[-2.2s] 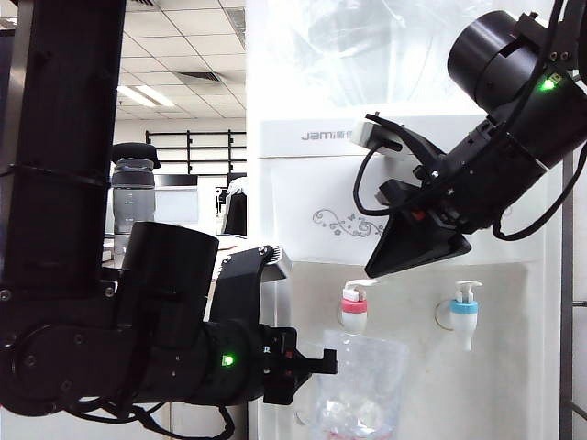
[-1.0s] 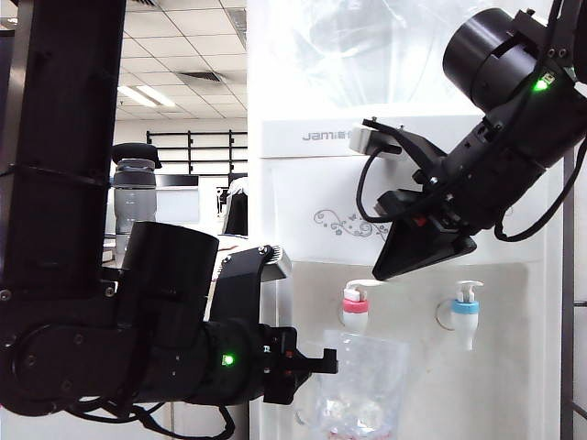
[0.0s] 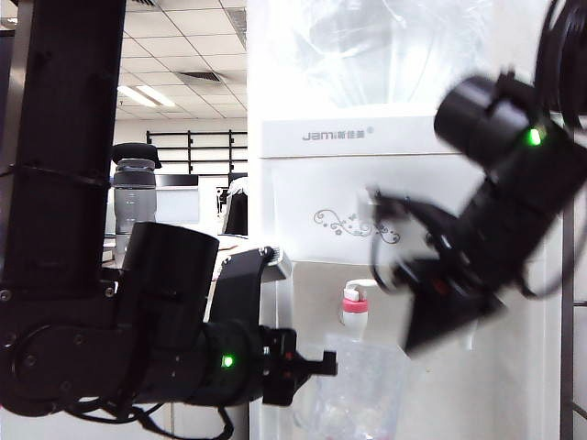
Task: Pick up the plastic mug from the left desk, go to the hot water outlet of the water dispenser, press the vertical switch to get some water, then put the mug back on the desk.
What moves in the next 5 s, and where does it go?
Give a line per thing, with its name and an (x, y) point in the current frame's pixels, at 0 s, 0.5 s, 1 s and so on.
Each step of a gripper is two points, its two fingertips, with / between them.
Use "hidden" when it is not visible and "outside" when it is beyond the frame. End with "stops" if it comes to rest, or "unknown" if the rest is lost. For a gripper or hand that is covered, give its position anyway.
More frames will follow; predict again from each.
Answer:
robot's right gripper: (408, 342)/(409, 342) (416, 335)/(417, 335) (396, 252)/(397, 252) (386, 268)/(387, 268) (381, 274)/(382, 274) (379, 279)/(380, 279) (374, 287)/(375, 287) (373, 288)/(374, 288) (373, 293)/(374, 293) stops

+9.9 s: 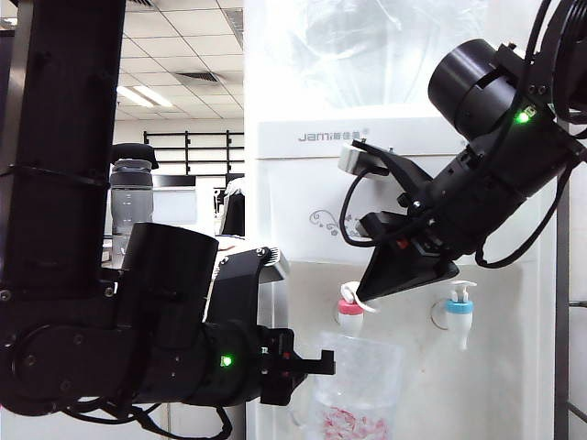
clear plastic mug: (351, 391) (351, 391) (351, 391) (352, 392) (353, 393) (354, 394) (354, 394) (354, 394) (354, 394) (354, 394) (364, 406)
robot's right gripper: (371, 295)/(372, 295) (371, 295)/(372, 295) (371, 295)/(372, 295) (372, 292)/(373, 292) (379, 232)/(380, 232) (399, 182)/(400, 183) (437, 91)/(438, 92) outside outside stops

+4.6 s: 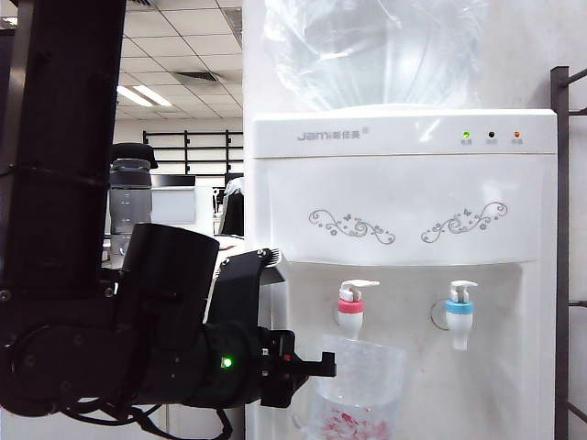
clear plastic mug: (354, 394) (368, 411) (382, 420) (399, 341) (415, 262) (418, 186) (413, 122) (413, 135) (403, 182) (340, 172) (157, 140)
robot's left gripper: (301, 368)/(302, 368) (307, 390)/(308, 391) (325, 397)/(327, 397) (341, 298)/(342, 298) (355, 242)/(357, 242) (357, 180)/(358, 179) (353, 137)/(355, 137) (352, 127)/(353, 126) (355, 181)/(356, 180) (316, 169)/(317, 168) (116, 138)/(118, 137)

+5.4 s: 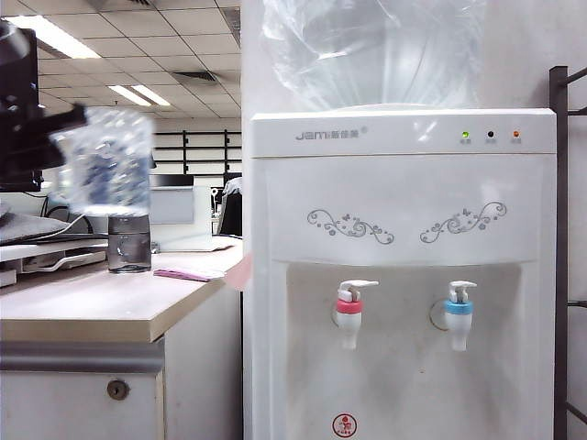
clear plastic mug: (106, 162) (109, 213) (110, 248) (110, 261) (110, 261) (112, 261) (132, 260) stops
robot's left gripper: (67, 159)/(69, 158) (66, 248)/(68, 248) (67, 256)/(68, 256) (67, 256)/(68, 256) (68, 256)/(69, 256) (61, 256)/(80, 255) (36, 277)/(95, 274) (32, 290)/(93, 287) (34, 278)/(94, 275) stops

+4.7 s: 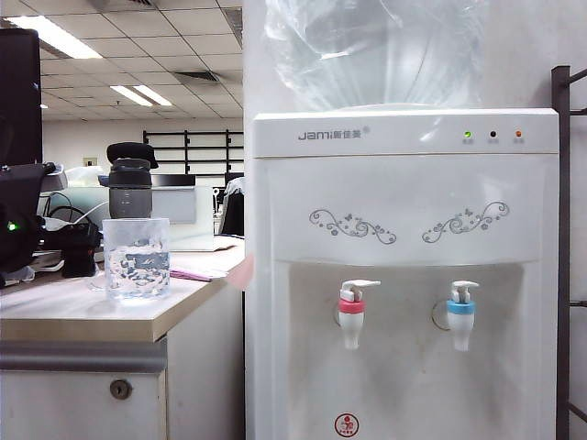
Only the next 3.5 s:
robot's left gripper: (33, 277)/(93, 275) (39, 251)/(98, 250) (22, 252)/(85, 250) outside/(51, 146) outside outside outside outside

